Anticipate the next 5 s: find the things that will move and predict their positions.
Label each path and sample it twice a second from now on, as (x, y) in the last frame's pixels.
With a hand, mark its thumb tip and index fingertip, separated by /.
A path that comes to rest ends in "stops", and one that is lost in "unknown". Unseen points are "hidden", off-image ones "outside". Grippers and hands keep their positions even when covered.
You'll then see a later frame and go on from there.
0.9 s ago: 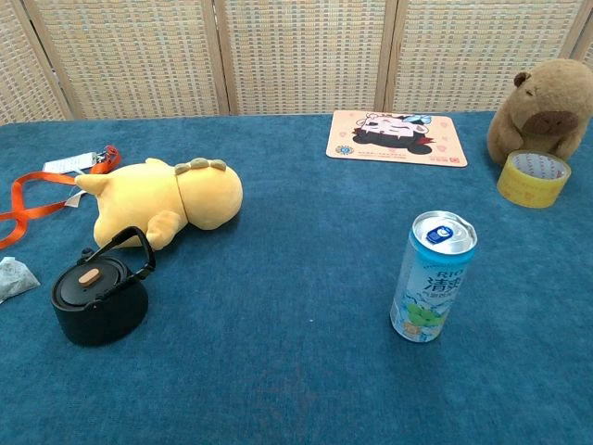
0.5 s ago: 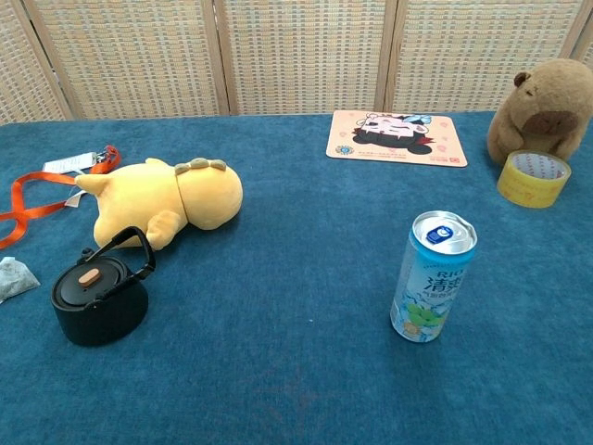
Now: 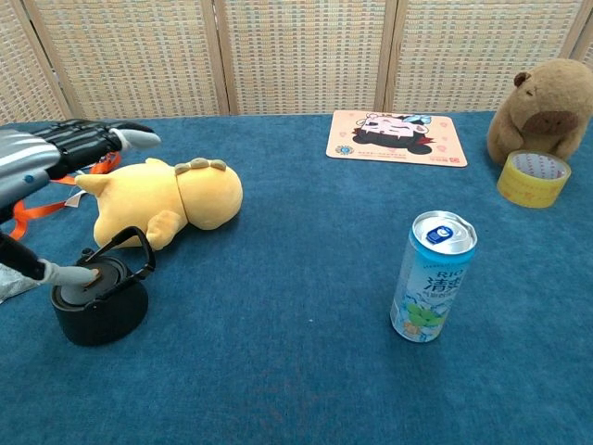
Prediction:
black teapot: (101, 297) (101, 297) (82, 289) (69, 279) (67, 270) stops
black teapot lid with wooden knob: (90, 282) (90, 282) (70, 276) (57, 266) (54, 258) (60, 257) stops
five-fingered robot hand: (95, 275)/(159, 141) (162, 281)/(227, 167) (136, 255)/(190, 150) (102, 230)/(151, 125) (90, 210)/(138, 110) (103, 201)/(154, 96) (63, 242)/(86, 204) (41, 241)/(55, 218) (34, 235)/(49, 214) (38, 239)/(50, 226) (52, 252)/(65, 240)

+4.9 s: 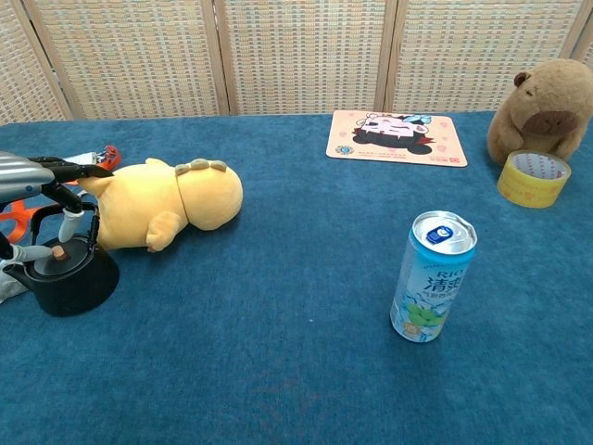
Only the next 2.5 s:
black teapot lid with wooden knob: (60, 257) (67, 255) (68, 250) (48, 206) hidden hidden
five-fingered robot hand: (51, 251)/(63, 239) (58, 254)/(71, 246) (57, 248)/(69, 239) (37, 203)/(49, 194) outside outside

